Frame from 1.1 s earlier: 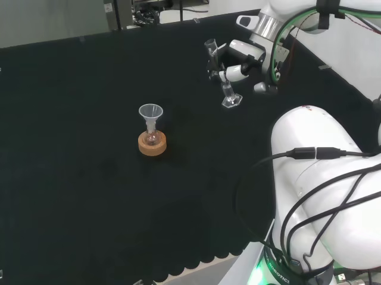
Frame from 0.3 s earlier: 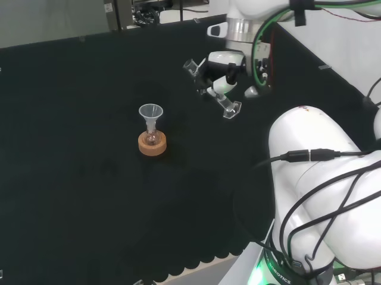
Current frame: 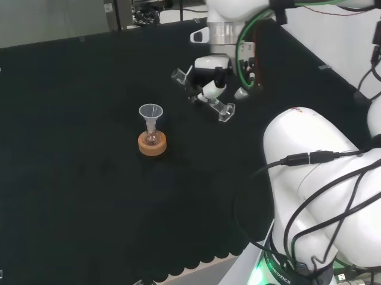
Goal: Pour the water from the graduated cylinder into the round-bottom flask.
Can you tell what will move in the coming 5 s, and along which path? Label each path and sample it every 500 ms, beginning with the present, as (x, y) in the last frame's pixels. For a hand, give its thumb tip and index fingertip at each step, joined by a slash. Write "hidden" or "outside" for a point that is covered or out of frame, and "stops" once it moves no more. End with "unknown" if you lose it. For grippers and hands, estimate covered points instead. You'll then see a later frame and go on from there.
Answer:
clear graduated cylinder: (202, 94) (195, 102) (194, 105) (195, 105) (196, 106) (195, 106) (193, 105) (192, 103) (193, 100) (190, 98) (191, 97)
five-fingered robot hand: (193, 99)/(187, 87) (187, 109)/(178, 97) (187, 112)/(177, 101) (188, 112)/(177, 102) (188, 113)/(177, 103) (188, 113)/(177, 104) (187, 112)/(176, 103) (187, 110)/(175, 102) (188, 108)/(176, 100) stops

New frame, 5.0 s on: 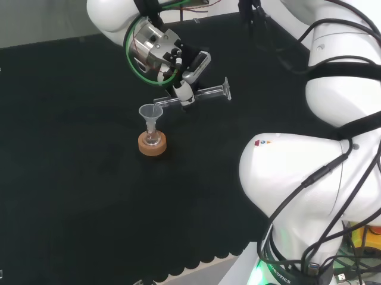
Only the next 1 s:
clear graduated cylinder: (191, 97) (196, 93) (201, 88)
five-fingered robot hand: (188, 106)/(175, 97) (191, 101)/(179, 91) (194, 96)/(184, 85)

